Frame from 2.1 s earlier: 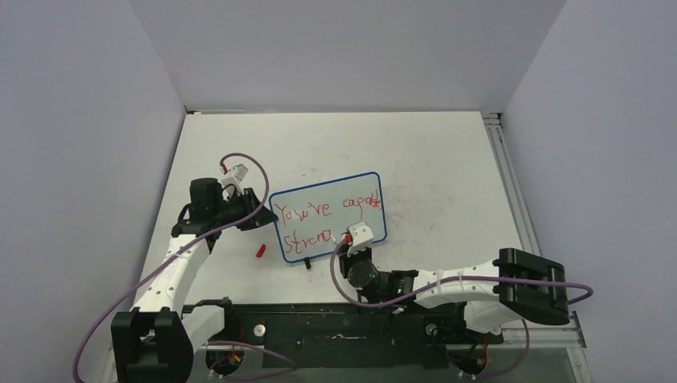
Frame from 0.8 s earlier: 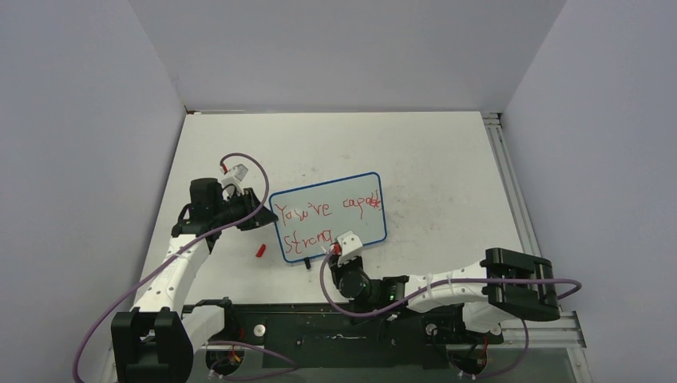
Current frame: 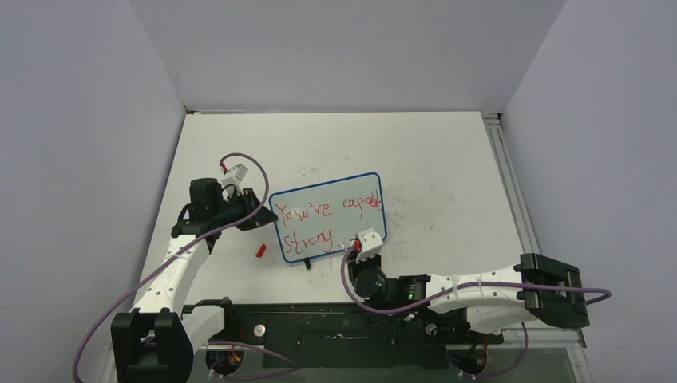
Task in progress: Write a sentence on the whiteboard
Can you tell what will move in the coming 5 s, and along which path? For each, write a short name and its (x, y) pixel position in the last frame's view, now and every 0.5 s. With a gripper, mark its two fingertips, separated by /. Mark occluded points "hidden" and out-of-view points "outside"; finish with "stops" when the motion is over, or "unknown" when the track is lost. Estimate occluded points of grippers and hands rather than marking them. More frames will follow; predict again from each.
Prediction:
white marker pen: (350, 255) (349, 255) (349, 254) (349, 254) (363, 242) (387, 221) (412, 199) (427, 195) (433, 196) stops
robot's left gripper: (273, 217)/(277, 216) (273, 217)/(277, 216) (273, 217)/(277, 216) (273, 217)/(277, 216) (273, 217)/(277, 216) (265, 212)/(279, 211) (243, 213)/(259, 209) (247, 240)/(261, 233) (252, 253)/(265, 248) (254, 257)/(265, 253) (258, 255)/(267, 252)
robot's right gripper: (347, 254)/(352, 252) (347, 253)/(352, 251) (347, 254)/(351, 252) (347, 252)/(351, 251) (346, 252)/(351, 250) (356, 236)/(361, 234) (402, 200)/(407, 199) (425, 197)/(430, 197) stops

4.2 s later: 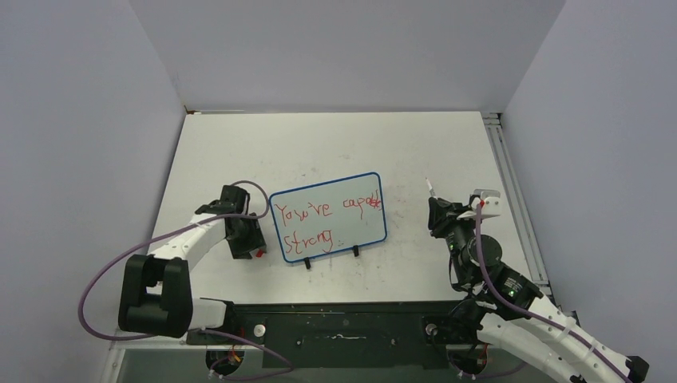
white marker pen: (434, 197) (433, 197) (432, 198) (431, 198) (426, 198) (411, 205) (388, 224) (364, 242) (348, 256) stops
red marker cap: (260, 251) hidden hidden hidden (249, 222) (248, 209) (277, 230) (306, 252) (326, 266) stops
robot's left gripper: (251, 256)/(264, 251) (257, 256)/(267, 252) (259, 253)/(264, 252) (258, 251)/(261, 250) (248, 235)/(251, 234) (242, 198)/(245, 198) (294, 228)/(296, 230) (316, 262)/(317, 265) (320, 268)/(321, 272) stops
robot's right gripper: (431, 198)/(436, 198) (430, 198)/(435, 198) (429, 198)/(434, 198) (428, 198)/(433, 199) (425, 199)/(430, 199) (411, 199)/(416, 198) (373, 219)/(376, 216) (354, 241)/(356, 238) (355, 257)/(357, 254) stops

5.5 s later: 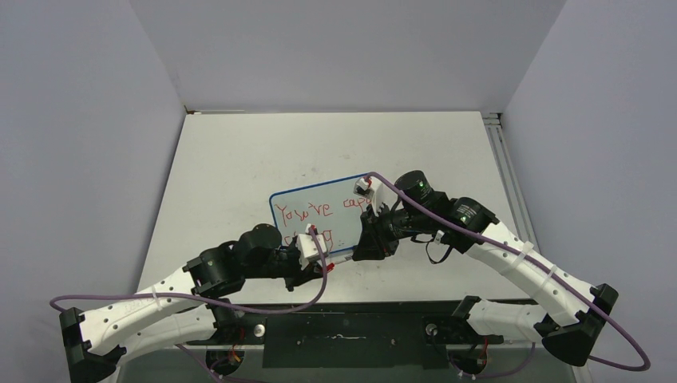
white marker pen: (347, 257) (346, 260) (345, 263) (338, 272) (330, 277) (340, 263) (349, 249) (364, 232) (394, 225) (421, 222) (415, 228)
red marker cap: (329, 268) (329, 270) (331, 272) (323, 279) (315, 284) (324, 269) (334, 252) (348, 231) (384, 218) (416, 210) (411, 213)
robot's left gripper: (323, 270)/(324, 274) (323, 271)/(324, 274) (324, 273)/(324, 276) (318, 280)/(319, 283) (311, 285)/(312, 288) (307, 288)/(308, 292) (307, 290)/(308, 293) (290, 222)/(311, 244) (232, 190)/(263, 191) (215, 194)/(248, 187) (214, 196)/(247, 189)
robot's right gripper: (354, 256)/(356, 253) (352, 259)/(354, 256) (347, 265)/(348, 262) (338, 273)/(340, 270) (331, 278)/(332, 275) (326, 282)/(328, 280) (326, 284)/(328, 281) (362, 231)/(365, 229) (422, 190)/(427, 190) (418, 215)/(423, 216) (415, 219)/(419, 220)

